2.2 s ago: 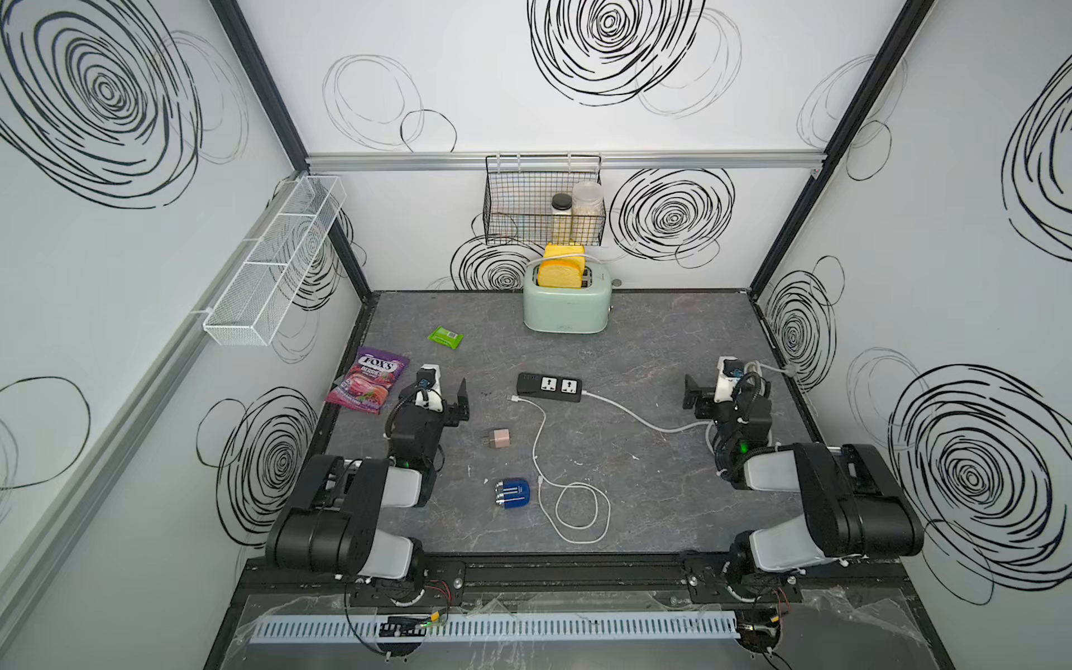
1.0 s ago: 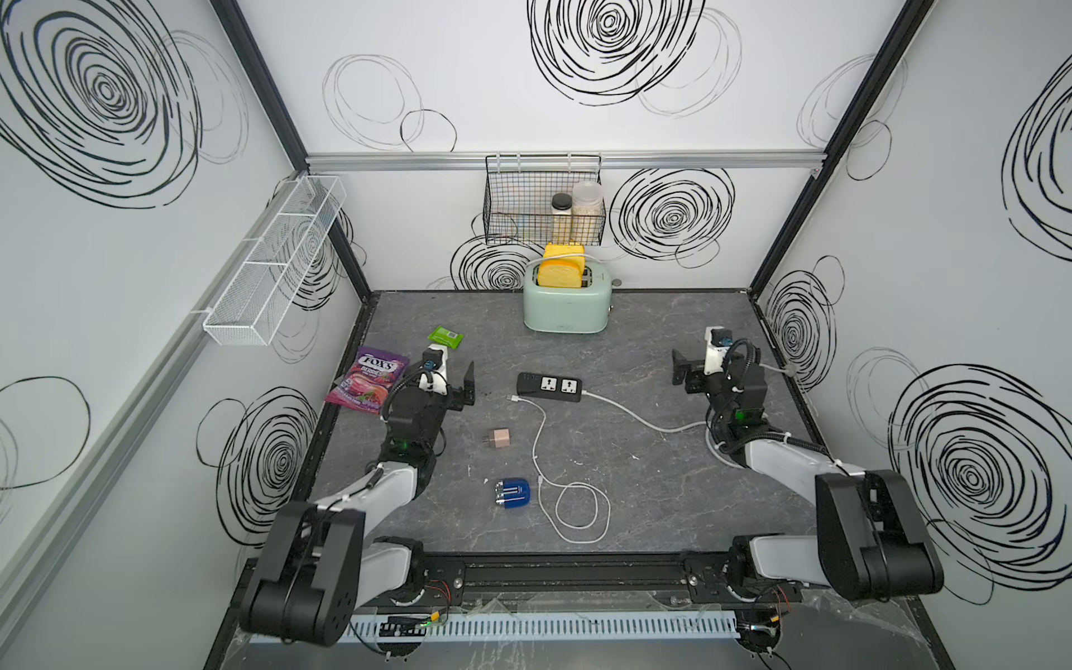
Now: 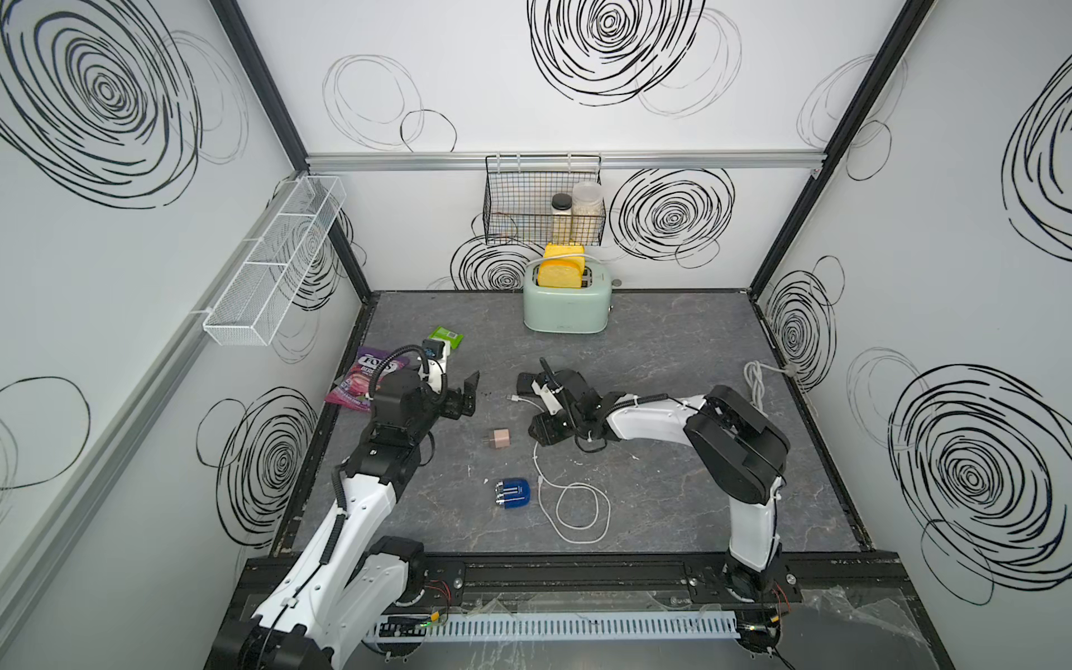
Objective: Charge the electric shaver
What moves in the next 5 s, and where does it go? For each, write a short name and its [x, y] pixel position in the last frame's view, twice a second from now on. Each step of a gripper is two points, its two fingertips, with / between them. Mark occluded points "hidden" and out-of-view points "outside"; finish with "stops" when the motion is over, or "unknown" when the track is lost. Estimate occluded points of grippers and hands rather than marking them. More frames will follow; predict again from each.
white charging cable: [565, 487] [599, 477] [632, 470] stops
robot's left gripper: [434, 365]/[477, 374] [445, 372]/[485, 382] [533, 384]/[563, 408] [573, 377]/[594, 408] [569, 379]/[590, 410] [568, 389]/[585, 415] [574, 405]/[581, 417] [574, 403]/[583, 420] [582, 414]/[583, 416] stops
robot's right gripper: [530, 431]/[547, 425] [567, 417]/[568, 417] [614, 412]/[615, 412] [612, 427]/[612, 426] [612, 428]/[613, 428] [614, 434]/[614, 433] [615, 436]/[615, 435] [616, 435]/[616, 434] [616, 437]/[618, 429] [590, 413]/[596, 394] [590, 409]/[591, 407]

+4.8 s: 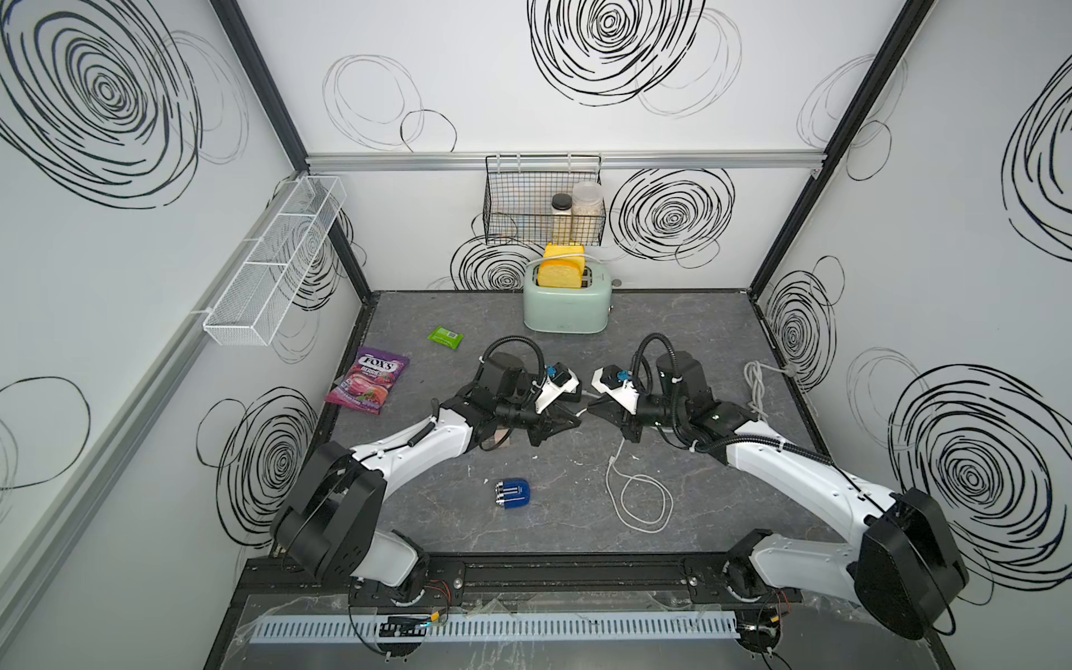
robot's left gripper: [578, 420]/[579, 422] [557, 389]/[568, 409] [575, 398]/[583, 419] [580, 397]/[586, 414] [582, 401]/[586, 411] [584, 407]/[585, 408] [578, 394]/[579, 395] [572, 404]/[573, 405] stops

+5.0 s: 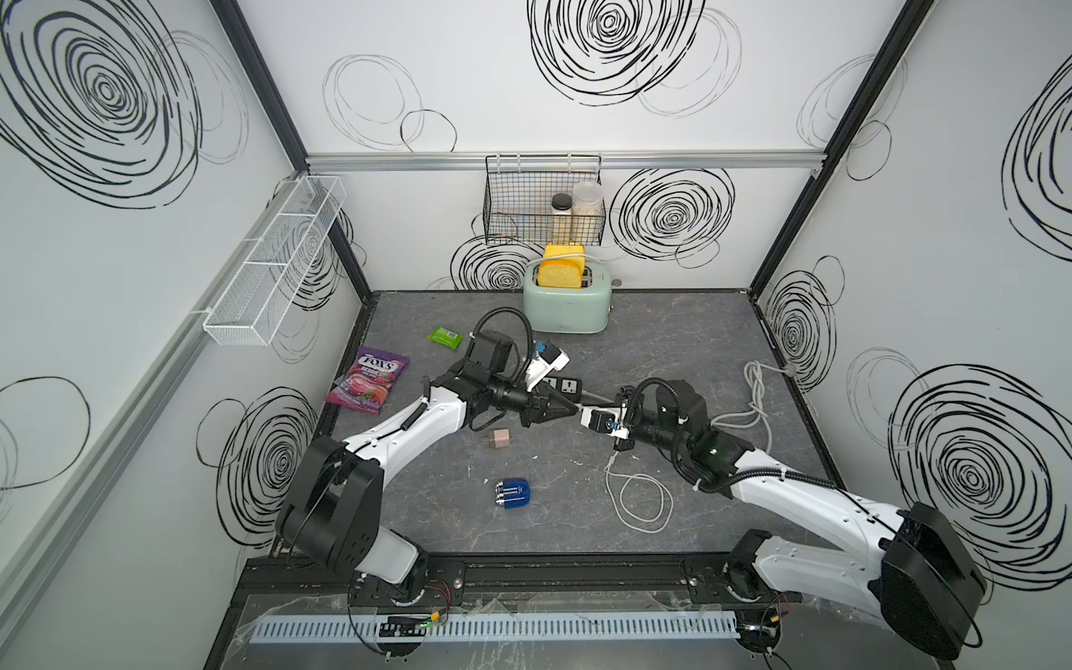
pink charger plug: [501, 437] [501, 437] [501, 437] [501, 437] [501, 437] [501, 437] [517, 433] [546, 427] [573, 445] stops
robot's left gripper: [575, 410]/[576, 411] [550, 385]/[564, 407] [498, 366]/[521, 401] [491, 393]/[506, 431] [493, 399]/[504, 439] [494, 416]/[501, 448] [499, 434]/[501, 446] [529, 415]/[533, 426] [566, 444]/[573, 454] [564, 444]/[580, 465] [563, 451]/[577, 473]
robot's right gripper: [582, 410]/[583, 406] [594, 401]/[595, 399] [617, 388]/[618, 387] [613, 393]/[614, 392] [613, 397]/[613, 396] [613, 397]/[614, 396] [616, 398]/[616, 397] [625, 395]/[626, 394] [636, 392]/[637, 391] stops

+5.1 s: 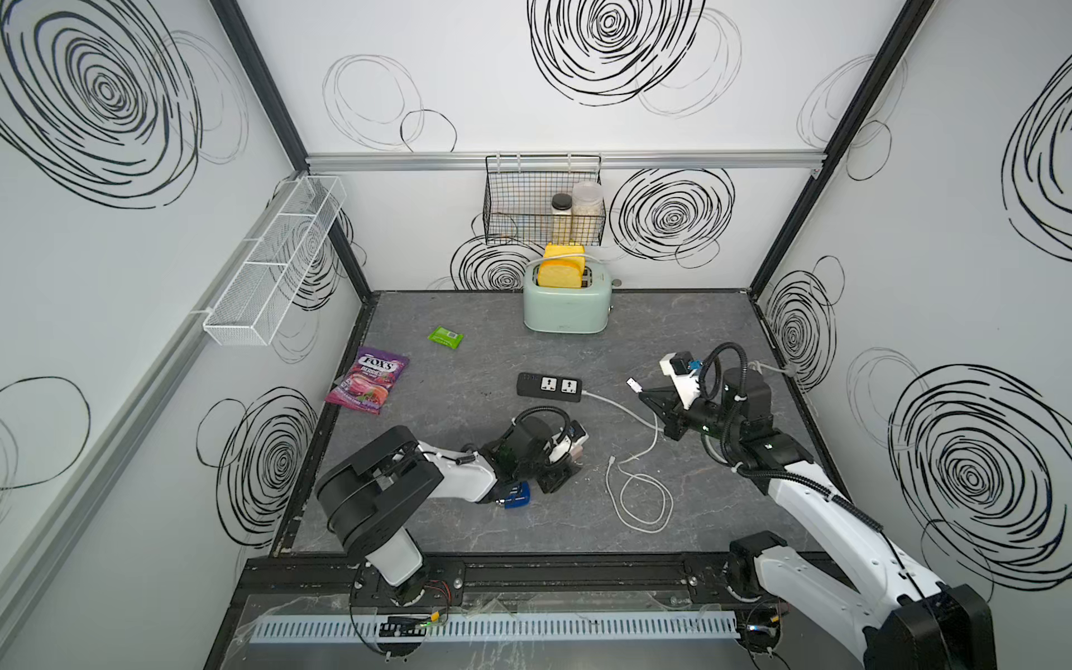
pink charger plug: [574, 449] [573, 449] [573, 449] [572, 430] [568, 419] [565, 421] stops
robot's left gripper: [565, 448]/[578, 470] [563, 448]/[574, 466] [570, 448]/[578, 464] [571, 446]/[576, 456] [571, 398]/[573, 411] [566, 419]/[566, 433] stops
robot's right gripper: [640, 395]/[641, 394] [640, 398]/[641, 397] [640, 400]/[641, 399] [639, 403]/[640, 403] [623, 405]/[623, 404] [606, 429]/[607, 428] [599, 439]/[600, 438] [593, 440]/[593, 439] stops

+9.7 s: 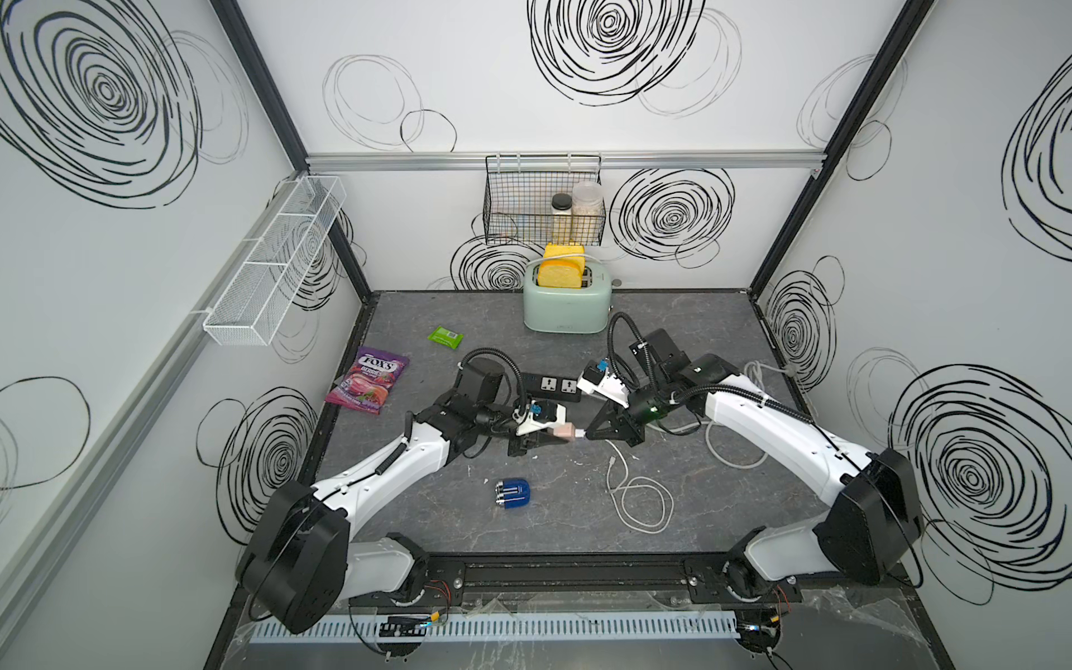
white charging cable: [633, 484] [633, 477] [630, 472] [628, 470] stops
pink charger plug: [565, 430] [560, 404] [560, 393] [562, 389] [566, 390] [568, 394] [568, 394] [568, 394] [574, 386] stops
robot's left gripper: [569, 428]/[568, 442] [566, 404]/[568, 417] [564, 390]/[567, 402] [564, 388]/[568, 399] [568, 393]/[572, 405] [571, 396]/[574, 408] [570, 396]/[574, 408] [570, 395]/[574, 407] [544, 378]/[561, 417] [488, 371]/[519, 396] [475, 377]/[509, 398]
robot's right gripper: [586, 437]/[586, 435] [593, 427]/[599, 415] [588, 412]/[602, 398] [572, 398]/[588, 396] [564, 388]/[579, 394] [561, 387]/[571, 391] [559, 387]/[567, 392] [559, 388]/[567, 392] [575, 380]/[585, 384] [570, 371]/[584, 372] [568, 375]/[582, 376]

